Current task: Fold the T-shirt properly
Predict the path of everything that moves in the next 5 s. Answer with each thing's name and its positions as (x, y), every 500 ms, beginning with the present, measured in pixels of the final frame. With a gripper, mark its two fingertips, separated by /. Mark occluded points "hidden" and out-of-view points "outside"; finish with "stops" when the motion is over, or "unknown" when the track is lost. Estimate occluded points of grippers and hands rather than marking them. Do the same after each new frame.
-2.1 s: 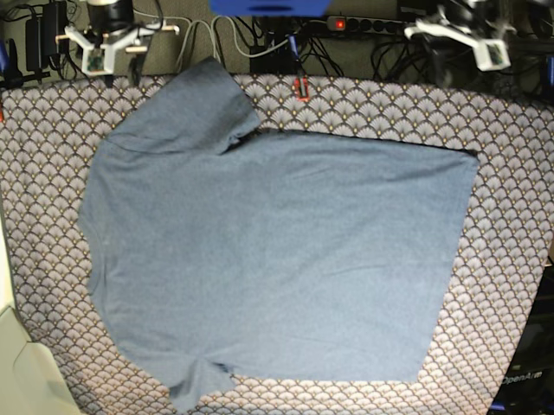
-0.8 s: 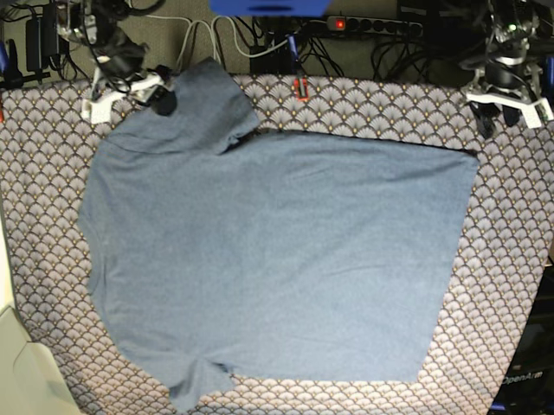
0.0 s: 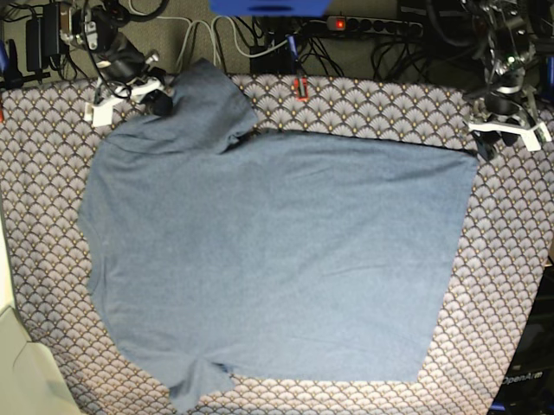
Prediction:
blue T-shirt: (263, 244) (263, 244) (263, 244) (263, 244) (262, 244) (261, 253) (262, 285) (261, 293) (261, 298) stops
robot's left gripper: (502, 148)/(483, 160) (491, 163)/(473, 176) (481, 164)/(462, 176) (479, 159)/(464, 171) (471, 166)/(470, 167) (478, 193)/(477, 194) (472, 250)/(470, 251) (466, 269)/(464, 270) (454, 300)/(453, 301) (448, 317)/(446, 317) (441, 317)/(439, 317)
robot's right gripper: (166, 108)/(165, 107) (166, 108)/(165, 108) (169, 110)/(168, 109) (169, 110)/(168, 110) (151, 112)/(149, 112) (131, 163)/(129, 163) (110, 216)/(108, 215) (110, 254)/(108, 254) (119, 290)/(118, 290) (130, 289)/(128, 289) (132, 294)/(130, 294)

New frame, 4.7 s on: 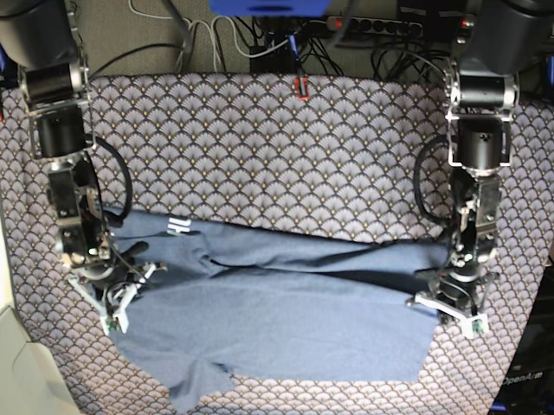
robot's left gripper: (441, 323)/(440, 323) (451, 324)/(433, 329) (469, 308)/(437, 317) (463, 263)/(433, 275) (451, 255)/(422, 268) (439, 257)/(433, 259) stops
robot's right gripper: (133, 296)/(131, 296) (126, 296)/(124, 296) (141, 280)/(123, 282) (126, 274)/(107, 276) (116, 247)/(97, 250) (78, 223)/(60, 223) (73, 206)/(56, 205) (91, 219)/(68, 216) (94, 225)/(71, 222) (102, 221)/(79, 218) (105, 216)/(83, 212)

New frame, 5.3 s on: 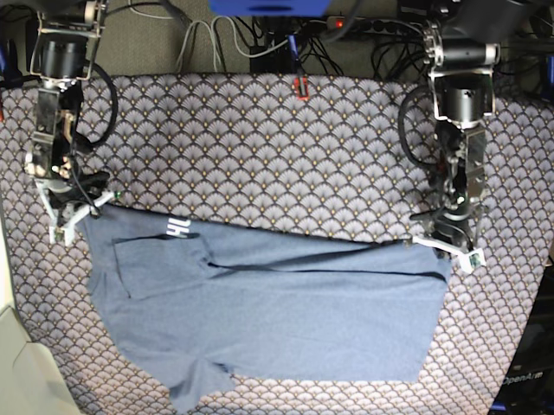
blue T-shirt: (259, 302) (259, 292) (262, 270) (266, 239) (267, 219) (271, 208) (271, 202) (269, 195) stops
robot's left gripper: (438, 256)/(436, 256) (444, 246)/(443, 247) (449, 221)/(447, 222) (466, 177)/(465, 178) (465, 156)/(464, 156) (478, 145)/(476, 145) (476, 134)/(474, 134) (474, 125)/(465, 127) (480, 124)/(462, 128) stops
robot's right gripper: (100, 213)/(86, 211) (94, 198)/(92, 198) (88, 174)/(86, 174) (82, 145)/(79, 145) (84, 123)/(81, 124) (86, 117)/(83, 118) (80, 106)/(77, 107) (81, 95)/(79, 95) (82, 92)/(79, 93) (82, 98)/(80, 99) (84, 99)/(81, 100)

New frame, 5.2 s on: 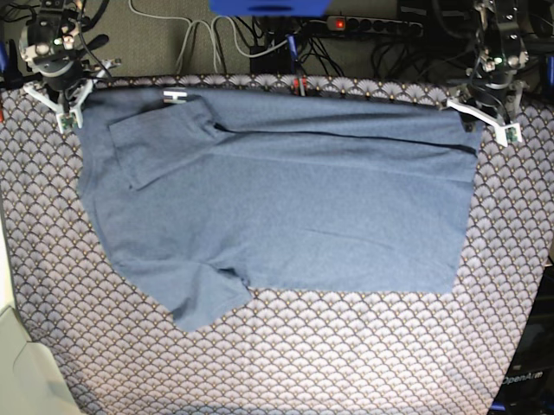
robot's left gripper: (479, 124)/(461, 128) (479, 125)/(461, 130) (479, 126)/(461, 130) (505, 133)/(489, 141) (528, 143)/(513, 153) (544, 165)/(530, 177) (545, 188)/(532, 201) (513, 215)/(492, 230) (515, 225)/(494, 239) (491, 276)/(467, 285) (479, 279)/(455, 286)
robot's right gripper: (86, 101)/(83, 102) (85, 101)/(82, 101) (104, 96)/(81, 104) (84, 103)/(59, 109) (69, 112)/(44, 116) (50, 149)/(24, 150) (59, 186)/(34, 189) (82, 197)/(57, 202) (103, 221)/(81, 229) (136, 263)/(115, 272) (135, 277)/(115, 284)

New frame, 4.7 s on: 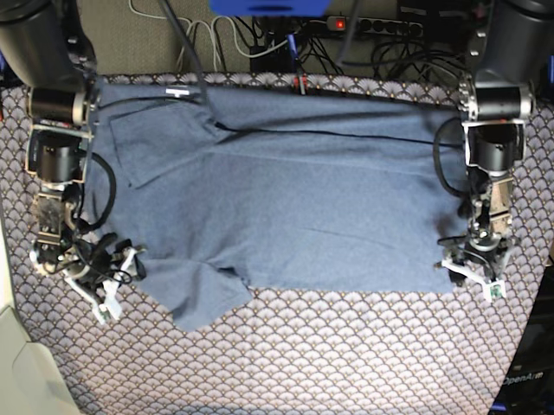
blue T-shirt: (267, 195) (267, 195) (267, 195) (267, 195) (267, 195) (267, 195) (267, 195) (267, 194) (268, 182) (268, 169) (267, 157)
robot's left gripper: (482, 277)/(457, 284) (477, 279)/(452, 286) (467, 278)/(443, 285) (469, 282)/(445, 289) (464, 274)/(440, 281) (460, 274)/(436, 282) (446, 276)/(442, 277) (444, 285)/(443, 285) (465, 268)/(464, 268) (467, 234)/(466, 235) (469, 209)/(467, 210)
robot's right gripper: (143, 273)/(122, 281) (133, 275)/(113, 281) (134, 263)/(114, 268) (132, 265)/(128, 266) (133, 262)/(130, 263) (133, 262)/(130, 263) (133, 263)/(130, 263) (126, 267)/(124, 268) (120, 243)/(117, 244) (107, 208)/(105, 209) (89, 182)/(86, 183)

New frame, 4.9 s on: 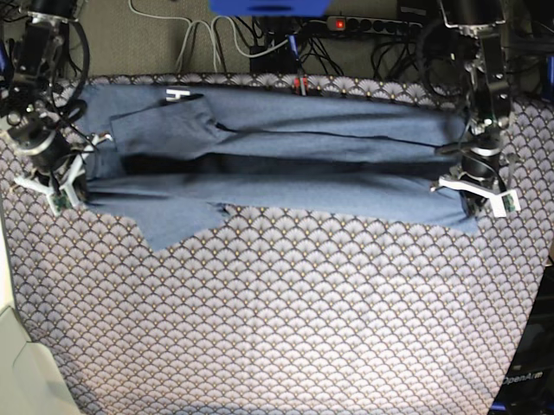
blue T-shirt: (267, 157) (266, 155) (265, 152) (265, 152) (265, 152) (265, 152) (265, 152) (265, 152) (268, 149) stops
robot's left gripper: (469, 215)/(468, 215) (468, 205)/(467, 205) (485, 187)/(468, 194) (481, 183)/(464, 190) (484, 174)/(457, 185) (484, 174)/(456, 186) (484, 174)/(456, 185) (483, 175)/(456, 187) (481, 169)/(454, 181) stops
robot's right gripper: (86, 195)/(84, 196) (96, 166)/(94, 167) (108, 158)/(83, 170) (77, 179)/(50, 190) (136, 219)/(109, 232) (165, 235)/(141, 247) (168, 234)/(146, 243) (151, 229)/(149, 230) (137, 189)/(135, 191) (111, 151)/(108, 153) (117, 146)/(111, 149)

